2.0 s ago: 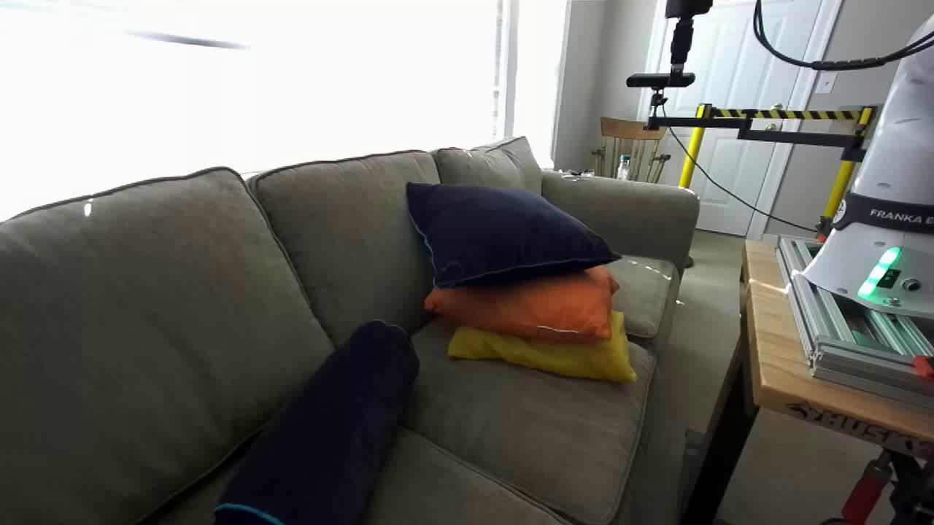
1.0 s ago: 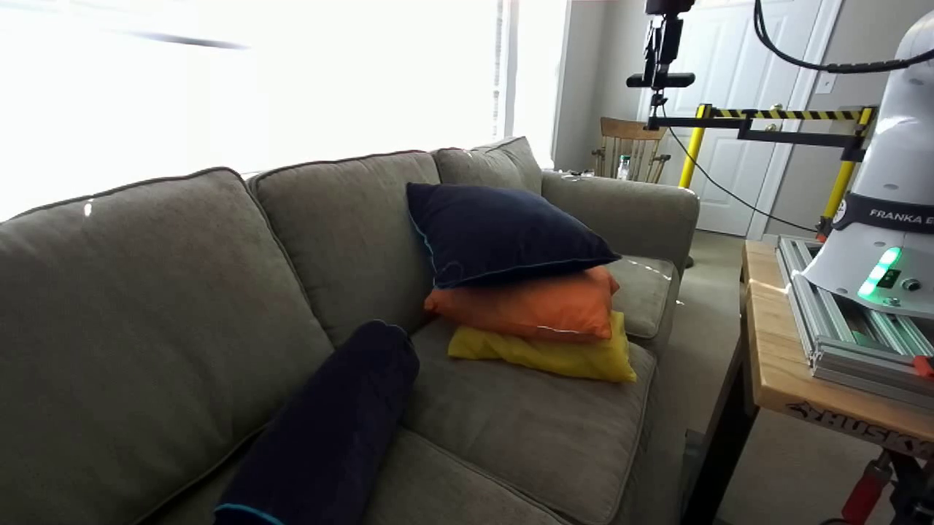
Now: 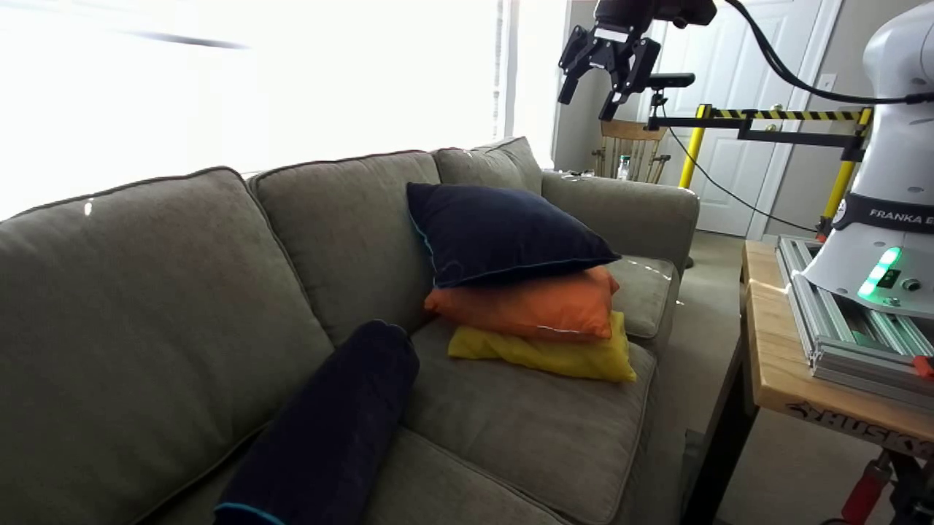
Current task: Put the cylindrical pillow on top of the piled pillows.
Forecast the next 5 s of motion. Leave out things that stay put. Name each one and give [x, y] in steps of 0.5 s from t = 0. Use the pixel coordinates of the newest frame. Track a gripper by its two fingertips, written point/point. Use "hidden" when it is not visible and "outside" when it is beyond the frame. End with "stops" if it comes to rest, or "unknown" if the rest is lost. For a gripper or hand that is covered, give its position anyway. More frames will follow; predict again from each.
gripper: [563, 103]/[600, 119] [562, 106]/[600, 122] [541, 100]/[584, 118] [479, 132]/[534, 154] [426, 181]/[481, 199] [397, 221]/[450, 233] [394, 264]/[444, 273] [390, 270]/[440, 281] [396, 283]/[445, 291] [377, 317]/[426, 322] [352, 324]/[400, 330]

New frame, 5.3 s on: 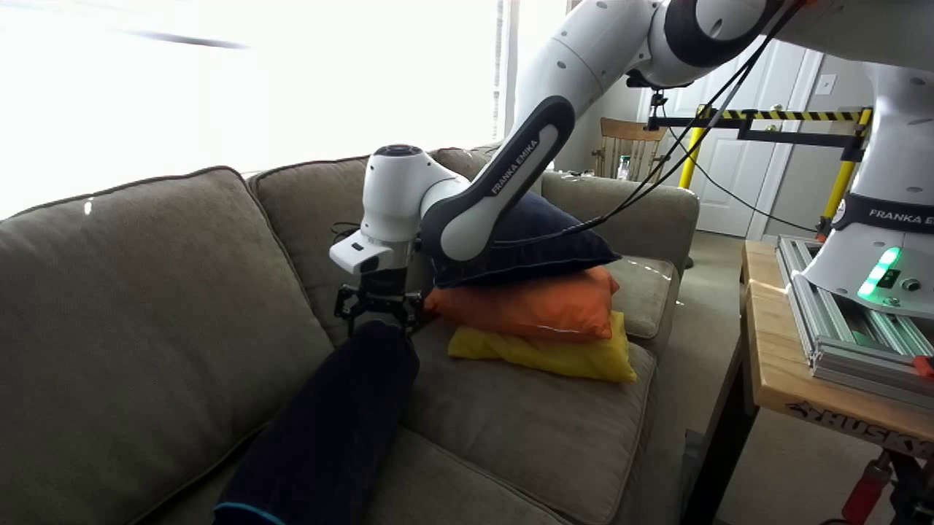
navy cylindrical pillow: [327, 436] [327, 436] [327, 437] [325, 440] [319, 440] [287, 418] [281, 324] [274, 229] [304, 164] [374, 144] [410, 144]
gripper: [354, 333]/[401, 338] [348, 345]/[394, 351] [350, 352]/[394, 356] [361, 360]/[383, 361] [357, 357]/[365, 358] [307, 316]/[317, 318] [268, 215]/[278, 219] [291, 123]/[300, 128] [343, 81]/[351, 86] [406, 71]/[412, 76] [438, 78]/[445, 82]

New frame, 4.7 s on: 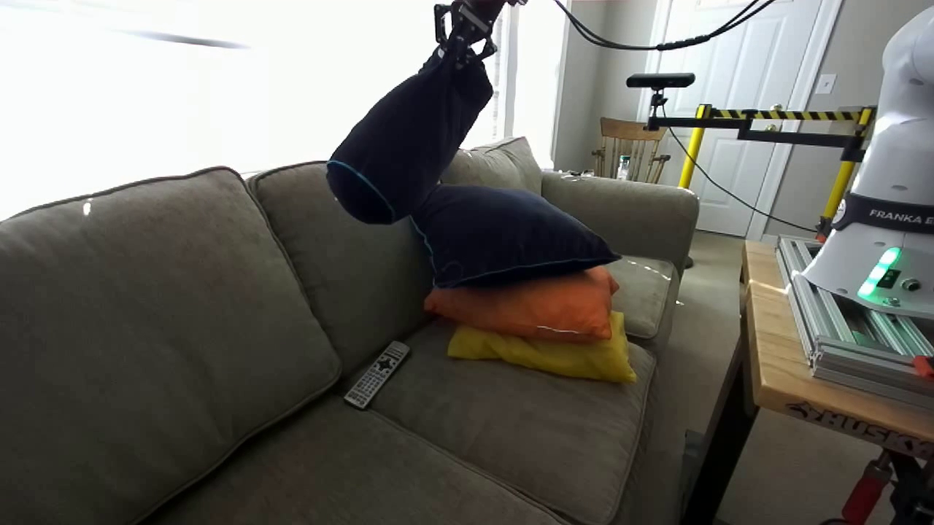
navy cylindrical pillow: [410, 140] [410, 147] [415, 157] [430, 156] [448, 146] [465, 139] [453, 159] [447, 171] stops
gripper: [439, 71]/[445, 76] [438, 79]/[444, 84] [440, 92]/[446, 96] [452, 93]/[457, 97] [475, 89]/[480, 93] [492, 92]/[496, 95] [478, 114]/[482, 118] [472, 133]/[476, 136] [473, 141]/[477, 144] [467, 139]/[482, 149] [464, 134]/[490, 151]

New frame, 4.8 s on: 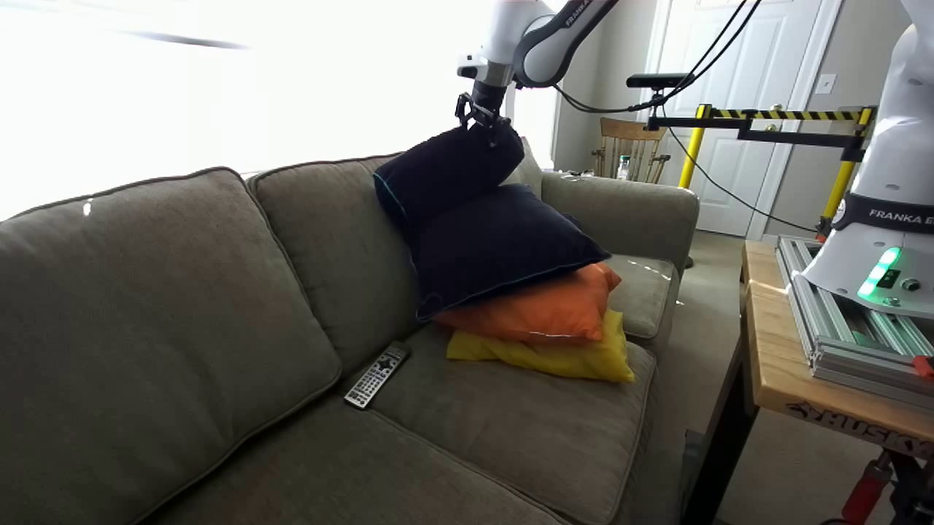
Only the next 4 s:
navy cylindrical pillow: [448, 172] [451, 167] [467, 164] [457, 168] stops
gripper: [464, 136]/[486, 151] [463, 127]/[489, 143] [456, 106]/[481, 124] [457, 94]/[480, 113] [466, 87]/[486, 104] [471, 76]/[490, 91] [482, 69]/[488, 89] [504, 78]/[498, 94] [501, 79]/[483, 87]

